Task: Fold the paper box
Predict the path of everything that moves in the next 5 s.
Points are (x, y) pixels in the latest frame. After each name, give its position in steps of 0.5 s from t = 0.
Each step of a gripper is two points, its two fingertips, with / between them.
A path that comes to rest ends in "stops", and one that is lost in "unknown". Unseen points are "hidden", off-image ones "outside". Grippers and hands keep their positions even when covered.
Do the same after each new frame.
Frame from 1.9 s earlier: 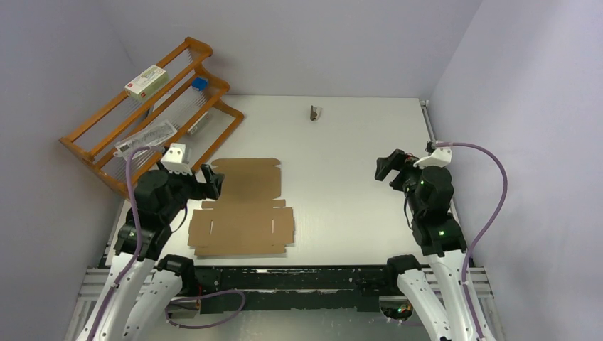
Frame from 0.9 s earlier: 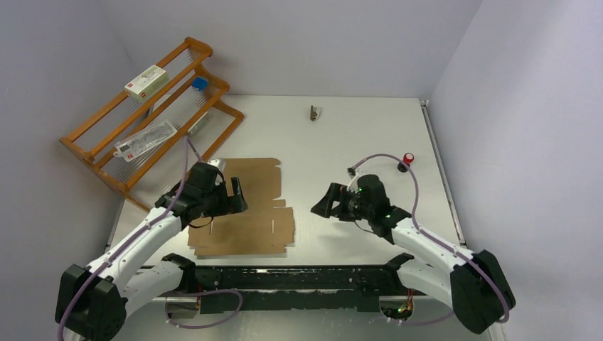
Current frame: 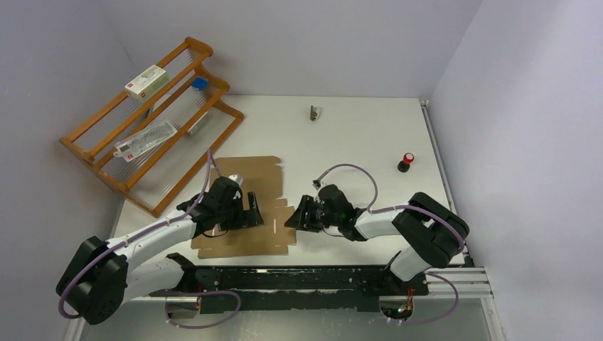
flat brown cardboard box blank: (245, 208) (256, 196) (266, 190) (268, 194) (269, 194) (270, 195) (272, 197) (273, 200) (273, 200) (274, 198) (277, 195)
robot's left gripper: (240, 225)/(263, 222) (247, 219)/(270, 218) (228, 178)/(254, 181) (219, 197)/(245, 198) (225, 208)/(249, 208) (232, 212)/(256, 212) (257, 234)/(279, 235) (244, 204)/(269, 206) (216, 179)/(241, 178) (225, 186)/(249, 186) (231, 212)/(255, 210)
robot's right gripper: (285, 224)/(293, 226) (307, 197)/(307, 197) (314, 182)/(314, 182) (315, 177)/(329, 176) (319, 199)/(338, 202) (309, 206)/(328, 210) (304, 180)/(326, 183) (311, 183)/(334, 184) (311, 203)/(332, 207) (305, 197)/(326, 200) (297, 171)/(320, 171)

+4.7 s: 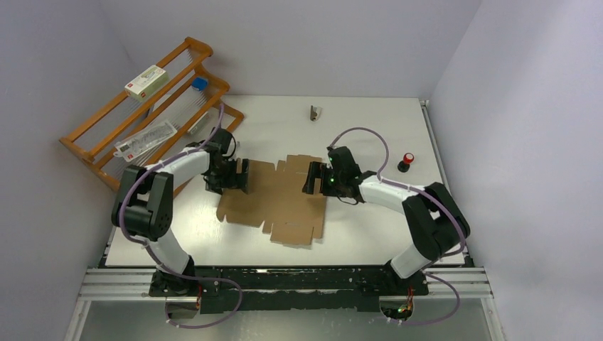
flat brown cardboard box blank: (274, 198) (278, 193) (276, 193) (275, 192) (273, 194) (271, 202) (278, 205) (279, 206) (279, 206) (280, 206) (286, 207)
robot's left gripper: (224, 194)/(248, 193) (243, 226)/(266, 225) (233, 197)/(259, 196) (227, 167)/(251, 170) (233, 175)/(255, 178) (231, 199)/(253, 199) (234, 216)/(255, 212) (230, 173)/(253, 172) (243, 153)/(263, 153) (246, 154)/(263, 155) (245, 158)/(260, 157)
robot's right gripper: (303, 190)/(325, 192) (292, 166)/(314, 164) (302, 171)/(325, 170) (321, 194)/(342, 199) (320, 206)/(333, 211) (319, 194)/(328, 197) (315, 176)/(330, 178) (318, 166)/(336, 167) (319, 169)/(329, 171) (319, 167)/(321, 167) (316, 161)/(317, 161)

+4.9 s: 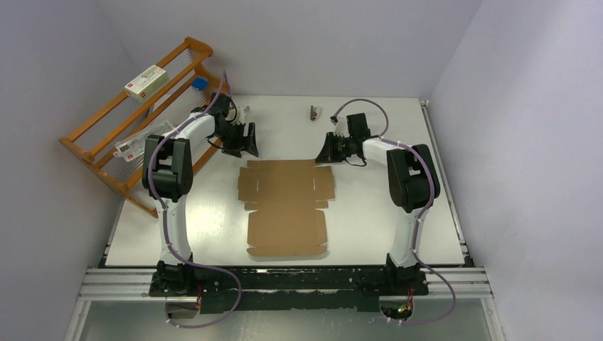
robot's left gripper: (244, 157)/(259, 156) (251, 165)/(261, 164) (261, 168)/(261, 168) (260, 167)/(260, 167) (258, 167)/(260, 167) (246, 162)/(257, 162) (247, 165)/(260, 163) (255, 167)/(261, 167) (262, 169)/(264, 169) (264, 171)/(264, 172) (254, 165)/(269, 166)
robot's right gripper: (316, 161)/(317, 161) (317, 164)/(318, 164) (320, 160)/(321, 160) (317, 160)/(319, 160) (315, 154)/(318, 154) (326, 155)/(338, 156) (318, 162)/(330, 164) (318, 166)/(325, 167) (314, 167)/(317, 167) (315, 162)/(318, 162) (315, 160)/(325, 159)

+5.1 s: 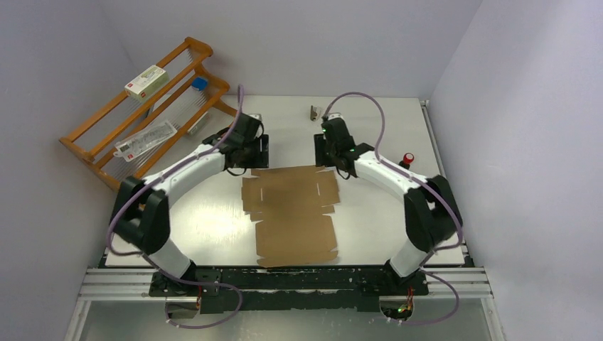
robot's left gripper: (251, 165)/(268, 165) (236, 202)/(256, 199) (241, 219)/(257, 215) (247, 218)/(257, 216) (252, 215)/(256, 214) (257, 213)/(260, 212) (261, 211)/(264, 211) (264, 213)/(269, 214) (249, 212)/(266, 211) (253, 217)/(264, 217) (258, 217)/(261, 217)
robot's right gripper: (318, 159)/(330, 158) (332, 186)/(348, 187) (329, 202)/(341, 204) (327, 205)/(337, 207) (326, 204)/(335, 206) (326, 203)/(334, 204) (319, 201)/(328, 201) (316, 204)/(325, 203) (329, 199)/(341, 199) (331, 204)/(340, 205) (333, 203)/(336, 203)

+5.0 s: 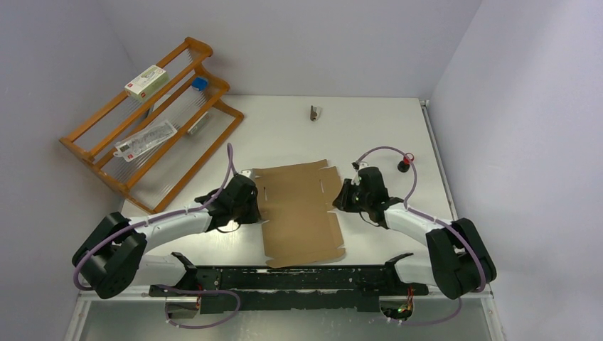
robot's left gripper: (258, 217)/(261, 217) (266, 212)/(267, 212) (268, 212)/(270, 212) (245, 191)/(262, 190) (233, 189)/(249, 185) (241, 189)/(251, 187) (246, 188)/(247, 188) (257, 186)/(257, 186) (259, 184)/(259, 184) (254, 177)/(254, 177) (255, 170)/(255, 170)
robot's right gripper: (333, 203)/(336, 203) (327, 203)/(328, 203) (326, 202)/(328, 202) (325, 194)/(333, 193) (336, 178)/(347, 179) (331, 184)/(341, 185) (333, 183)/(335, 183) (325, 184)/(326, 184) (324, 184)/(326, 184) (323, 168)/(335, 167) (303, 153)/(322, 146)

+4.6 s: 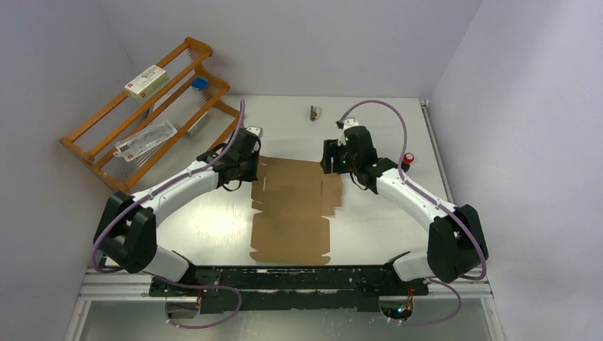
flat brown cardboard box blank: (293, 209) (290, 209) (287, 208) (283, 209) (277, 209) (276, 211) (277, 208) (279, 206) (279, 210) (278, 219) (279, 220)
robot's left gripper: (255, 175)/(255, 175) (255, 167)/(255, 167) (253, 166)/(253, 166) (252, 167)/(252, 167) (243, 166)/(244, 166) (239, 161)/(251, 161) (247, 151)/(259, 150) (254, 149)/(264, 148) (240, 154)/(252, 152) (230, 193)/(240, 190) (236, 205)/(244, 202)
robot's right gripper: (321, 163)/(338, 161) (300, 156)/(317, 148) (295, 167)/(304, 158) (299, 170)/(302, 166) (300, 171)/(300, 171) (296, 170)/(296, 170) (294, 168)/(294, 168) (296, 166)/(296, 166) (292, 165)/(292, 165) (291, 177)/(291, 177) (290, 173)/(290, 172)

